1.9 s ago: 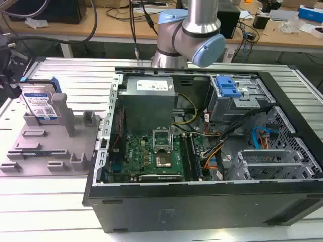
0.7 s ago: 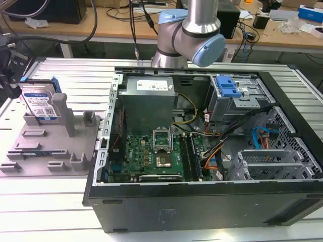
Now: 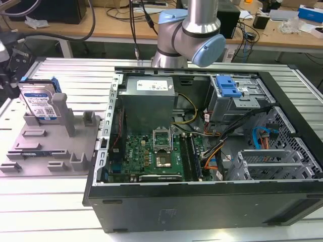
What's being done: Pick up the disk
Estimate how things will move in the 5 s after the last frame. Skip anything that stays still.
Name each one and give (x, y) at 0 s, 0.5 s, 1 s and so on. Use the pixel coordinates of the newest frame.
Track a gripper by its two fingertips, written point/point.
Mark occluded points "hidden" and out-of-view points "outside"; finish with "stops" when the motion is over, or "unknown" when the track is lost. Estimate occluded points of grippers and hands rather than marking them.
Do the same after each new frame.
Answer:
black two-finger gripper: (16, 97)/(0, 92) (15, 97)/(0, 94) (15, 97)/(0, 95) (18, 96)/(0, 97) (22, 95)/(0, 100) (25, 93)/(0, 102) (24, 92)/(1, 103) (24, 91)/(3, 104) (23, 90)/(4, 105) (23, 90)/(6, 105) (22, 90)/(7, 105)

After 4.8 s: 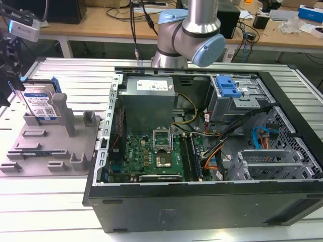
black two-finger gripper: (22, 90)/(7, 105) (21, 90)/(8, 106) (21, 90)/(9, 106) (21, 90)/(9, 105) (21, 88)/(10, 102) (22, 81)/(11, 95) (23, 77)/(12, 91) (22, 74)/(11, 87) (21, 72)/(10, 84) stops

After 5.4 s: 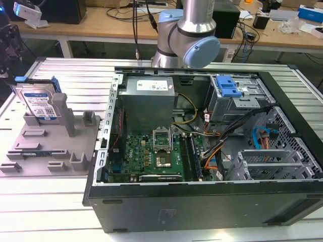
black two-finger gripper: (21, 73)/(11, 84) (22, 75)/(13, 85) (23, 77)/(15, 86) (23, 79)/(16, 87) (23, 81)/(17, 89) (23, 83)/(18, 90) (23, 84)/(18, 91) (23, 85)/(19, 91) (24, 86)/(20, 92) stops

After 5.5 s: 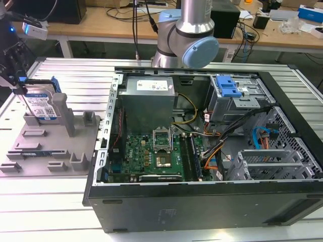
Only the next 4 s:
hard disk in blue caddy: (41, 101) (41, 101) (41, 101) (41, 101) (38, 97) (35, 91) (31, 84) (24, 71) (16, 57)
black two-finger gripper: (25, 88)/(22, 94) (25, 88)/(22, 94) (25, 88)/(22, 94) (25, 88)/(22, 94) (22, 82)/(19, 89) (19, 76)/(15, 82) (13, 67)/(9, 73) (7, 52)/(4, 59) (0, 34)/(0, 41)

